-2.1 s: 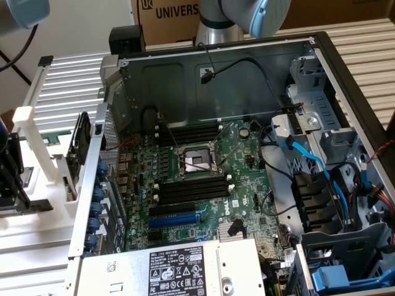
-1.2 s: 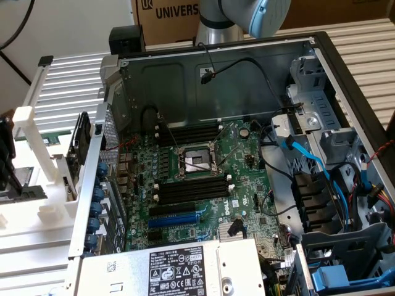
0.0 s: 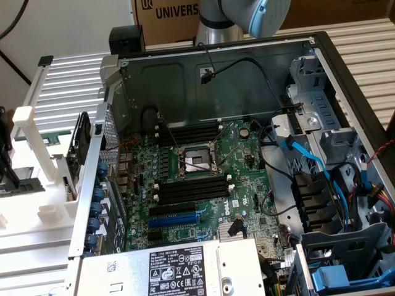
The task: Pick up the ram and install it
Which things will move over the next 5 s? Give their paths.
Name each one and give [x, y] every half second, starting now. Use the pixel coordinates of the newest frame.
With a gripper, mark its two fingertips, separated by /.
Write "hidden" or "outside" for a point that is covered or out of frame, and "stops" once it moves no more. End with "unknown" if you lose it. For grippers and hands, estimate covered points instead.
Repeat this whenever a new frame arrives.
green RAM stick: [6, 189] [5, 186] [3, 175] [1, 162] [1, 152] [1, 141] [2, 128] [6, 115] [15, 100] [24, 89] [34, 79]
black two-finger gripper: [11, 191]/[13, 186] [9, 187]/[11, 183] outside outside outside outside outside [6, 115]/[8, 111] [19, 101]/[21, 97] [30, 90]/[31, 86] [40, 79]/[41, 75]

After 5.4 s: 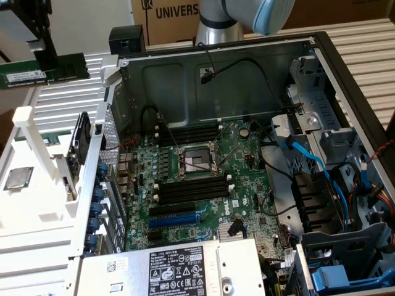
green RAM stick: [42, 71] [63, 67] [83, 62] [99, 59] [116, 58] [133, 60] [151, 62] [169, 63] [180, 65] [181, 67] [182, 69]
black two-finger gripper: [48, 70]/[49, 67] [72, 66]/[73, 62] [94, 62]/[95, 58] [111, 60]/[111, 56] [128, 59]/[128, 56] [146, 61]/[146, 57] [163, 62]/[164, 58] [181, 63]/[181, 60] [192, 65]/[192, 61] [193, 67]/[193, 63] [193, 69]/[193, 65]

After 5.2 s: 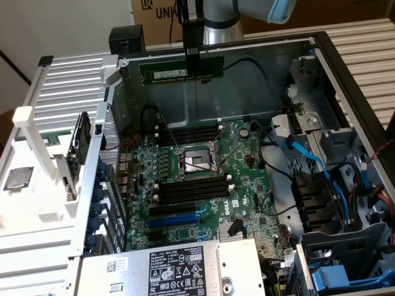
green RAM stick: [182, 70] [182, 74] [183, 80] [184, 86] [185, 92] [186, 98] [187, 104] [188, 110] [189, 116] [190, 121] [190, 126]
black two-finger gripper: [193, 70]/[193, 66] [193, 73]/[193, 70] [194, 79]/[194, 76] [195, 85]/[195, 82] [196, 91]/[196, 88] [197, 98]/[197, 94] [198, 104]/[198, 101] [199, 111]/[199, 107] [200, 117]/[200, 113] [201, 121]/[201, 118] [201, 126]/[201, 122]

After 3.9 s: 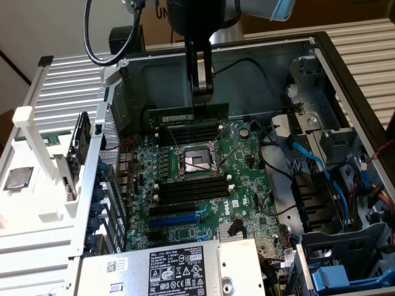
green RAM stick: [189, 115] [190, 120] [190, 125] [191, 129] [191, 134] [192, 138] [192, 143] [192, 147] [192, 151] [192, 154] [191, 157]
black two-finger gripper: [200, 116]/[200, 112] [201, 120]/[201, 117] [201, 125]/[201, 121] [202, 130]/[202, 126] [202, 134]/[202, 130] [203, 139]/[203, 135] [203, 143]/[203, 139] [203, 148]/[203, 144] [203, 152]/[203, 148] [202, 154]/[202, 151] [202, 157]/[202, 154]

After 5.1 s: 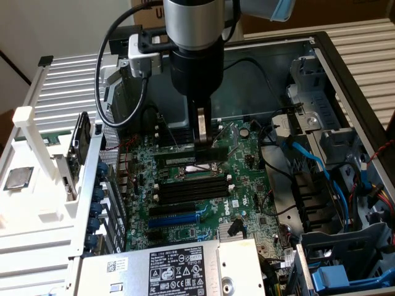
green RAM stick: [191, 158] [192, 159] [192, 161] [193, 163] [193, 166] [193, 168] [193, 171] [193, 173] stops
black two-finger gripper: [202, 158]/[202, 154] [202, 160]/[202, 156] [203, 162]/[203, 158] [204, 163]/[204, 160] [204, 166]/[204, 162] [205, 168]/[205, 165] [205, 171]/[205, 168] [205, 173]/[205, 169] stops

